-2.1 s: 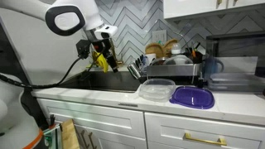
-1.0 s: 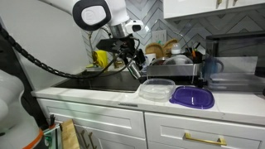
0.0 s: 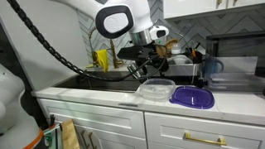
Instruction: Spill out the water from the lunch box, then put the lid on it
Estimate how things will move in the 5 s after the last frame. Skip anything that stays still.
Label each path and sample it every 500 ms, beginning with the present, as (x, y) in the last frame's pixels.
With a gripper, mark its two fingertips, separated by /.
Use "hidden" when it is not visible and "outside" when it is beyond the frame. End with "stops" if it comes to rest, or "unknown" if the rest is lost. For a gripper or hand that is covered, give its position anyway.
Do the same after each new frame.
clear plastic lunch box: (157, 90) (157, 90) (157, 90) (157, 90) (157, 90) (157, 90) (154, 88) (146, 82) (139, 77) (128, 69) (118, 62)
gripper: (162, 77)/(146, 74) (168, 80)/(152, 77) (174, 83)/(157, 79) (178, 89)/(161, 84) (179, 92)/(166, 88) (176, 93)/(173, 92) (175, 92)/(173, 92) (166, 87)/(165, 87) (158, 78)/(156, 78) (145, 65)/(143, 65) (135, 60)/(134, 60)

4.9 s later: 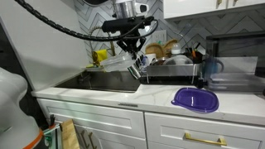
clear plastic lunch box: (118, 62) (117, 61) (111, 50) (108, 44) (108, 42) (107, 36) (106, 31) (106, 28) (105, 26) (105, 23) (109, 26)
gripper: (135, 59)/(134, 59) (134, 57)/(133, 57) (124, 43)/(123, 43) (118, 35)/(117, 36) (117, 33)/(117, 33) (113, 24)/(112, 25) (109, 17)/(109, 18) (108, 14)/(108, 15) (108, 10)/(108, 11) (106, 4)/(105, 5) (111, 9)/(110, 10)

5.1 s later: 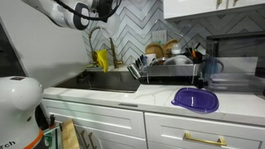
clear plastic lunch box: (110, 26) (117, 39) (116, 47) (118, 51) (122, 59) (127, 70) (131, 82) (135, 85) (143, 92) (145, 93) (148, 92)
gripper: (113, 11)/(112, 12) (123, 27)/(122, 28) (124, 36)/(124, 37) (129, 41)/(128, 41) (137, 50)/(136, 50) (145, 62)/(144, 62) (150, 78)/(149, 78) (151, 79)/(150, 79) (162, 90)/(161, 90) (164, 92)/(162, 92) (167, 93)/(163, 92)

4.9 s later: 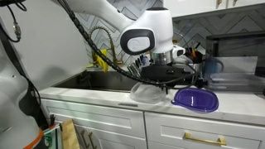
purple lid: (196, 99) (196, 99) (196, 99) (196, 99) (196, 99) (197, 100) (201, 101) (207, 103) (209, 101) (212, 100) (207, 88)
gripper: (166, 93)/(164, 93) (176, 86)/(163, 85) (197, 91)/(174, 90) (202, 103)/(178, 99) (194, 99)/(174, 95) (195, 101)/(175, 96) (193, 101)/(177, 97) (189, 99)/(184, 98) (188, 99)/(186, 99) (190, 96)/(188, 96) (184, 87)/(183, 87)

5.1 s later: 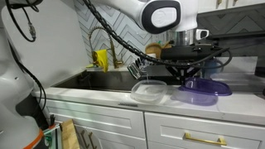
purple lid: (207, 87) (189, 76) (175, 74) (166, 74) (157, 77) (150, 81) (148, 83) (149, 85) stops
gripper: (184, 85)/(182, 85) (169, 74)/(167, 74) (155, 72)/(153, 72) (151, 71)/(149, 71) (137, 74)/(136, 74) (130, 78)/(128, 78) (132, 83)/(131, 83) (134, 85)/(132, 85) (134, 85)/(133, 85) stops

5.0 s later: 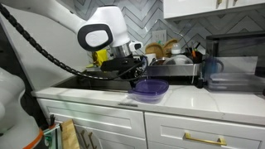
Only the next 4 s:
gripper: (134, 87)/(133, 87) (135, 87)/(133, 87) (135, 87)/(134, 87) (134, 86)/(133, 86) (135, 86)/(132, 86) (140, 84)/(128, 84) (148, 69)/(131, 70) (155, 54)/(136, 57) unknown

